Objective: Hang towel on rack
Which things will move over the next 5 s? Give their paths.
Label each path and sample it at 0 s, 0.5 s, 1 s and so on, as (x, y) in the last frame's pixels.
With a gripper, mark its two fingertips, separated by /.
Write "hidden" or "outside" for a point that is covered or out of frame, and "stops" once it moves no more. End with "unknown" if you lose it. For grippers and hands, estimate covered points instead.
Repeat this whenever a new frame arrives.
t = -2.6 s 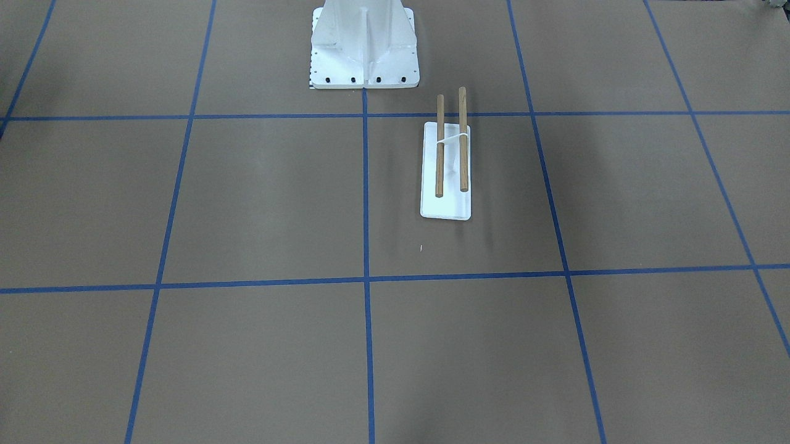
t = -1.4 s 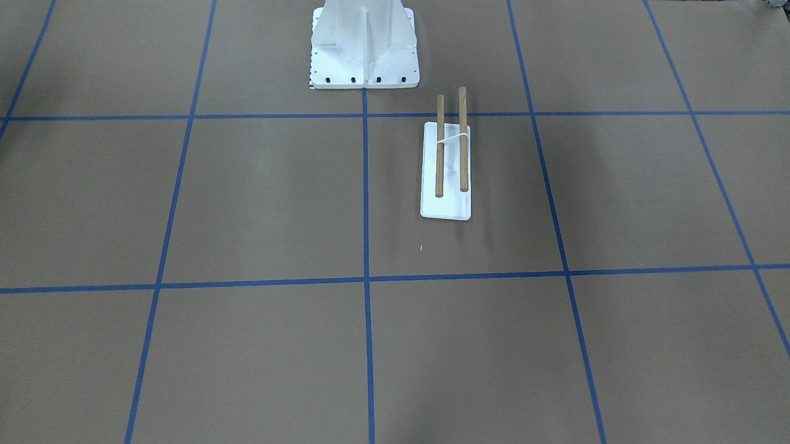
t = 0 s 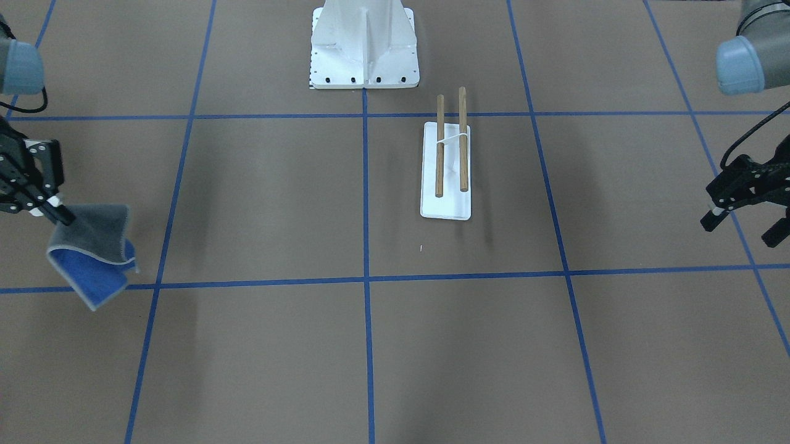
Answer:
grey and blue towel: (93, 250) (214, 229) (334, 208) (350, 204) (365, 199) (369, 198) (370, 198) (371, 198) (374, 198) (376, 197) (383, 193)
robot's left gripper: (767, 243)/(709, 227) (674, 243)/(629, 242) (570, 235)/(532, 247) (503, 224)/(462, 237) (442, 204)/(408, 211) (425, 194)/(390, 198) (416, 186)/(380, 189) (407, 183)/(379, 185) (394, 185)/(391, 185) stops
robot's right gripper: (66, 225)/(65, 226) (207, 228)/(206, 228) (323, 186)/(322, 187) (367, 168)/(366, 168) (378, 164)/(377, 165) (378, 166)/(377, 167) (378, 170)/(377, 170) (379, 171)/(378, 171) (380, 171)/(379, 171) (381, 169)/(380, 169) (392, 152)/(375, 162)

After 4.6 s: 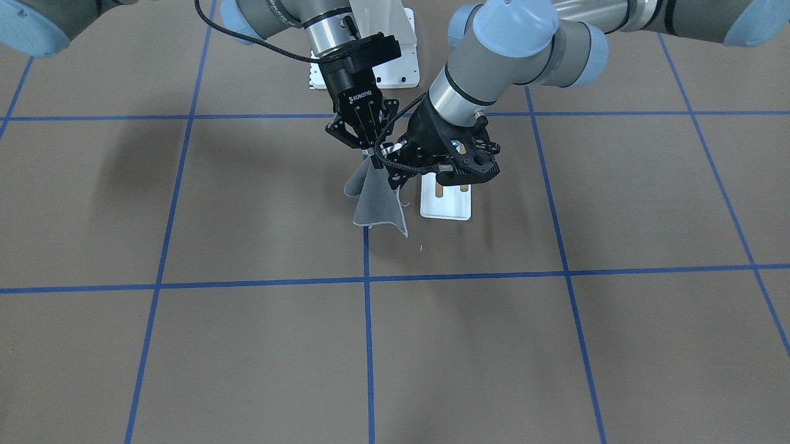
grey and blue towel: (377, 197) (384, 192) (392, 187) (395, 174) (417, 170) (451, 174) (460, 176) (463, 176) (462, 176) (455, 176) (448, 175)
robot's left gripper: (395, 184)/(394, 184) (396, 183)/(395, 183) (402, 164)/(401, 164) (394, 136)/(393, 136) (437, 138)/(436, 138) (491, 158)/(490, 157) (511, 163)/(511, 163) (516, 166)/(515, 165) (522, 171)/(521, 171) (546, 181)/(512, 171) (619, 204)/(570, 190)
robot's right gripper: (382, 168)/(381, 169) (392, 149)/(369, 163) (330, 184)/(278, 207) (210, 254)/(152, 266) (78, 301)/(12, 317) outside outside outside outside outside outside

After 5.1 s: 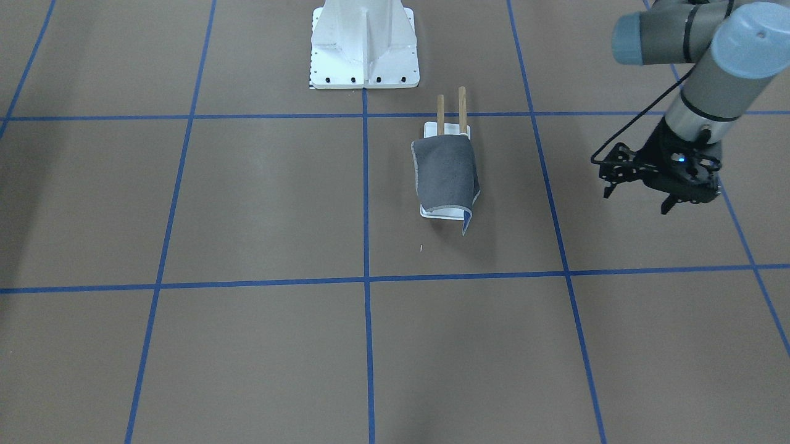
robot's left gripper: (656, 210)/(604, 195) outside/(751, 203) outside outside outside stops

